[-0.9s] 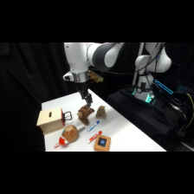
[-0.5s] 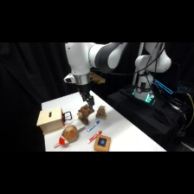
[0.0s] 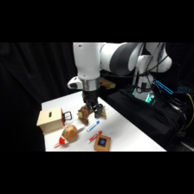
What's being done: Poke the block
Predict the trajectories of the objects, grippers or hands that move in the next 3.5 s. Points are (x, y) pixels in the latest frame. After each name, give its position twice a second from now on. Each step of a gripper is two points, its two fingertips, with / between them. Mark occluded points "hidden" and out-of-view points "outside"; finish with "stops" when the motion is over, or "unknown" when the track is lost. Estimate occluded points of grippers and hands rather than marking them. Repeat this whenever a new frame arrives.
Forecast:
black robot gripper: (89, 109)/(96, 117) (94, 122)/(96, 124) (98, 133)/(99, 134) (101, 140)/(102, 141) (102, 143)/(104, 144) (102, 137)/(103, 138) (96, 123)/(103, 129) (92, 115)/(102, 125)

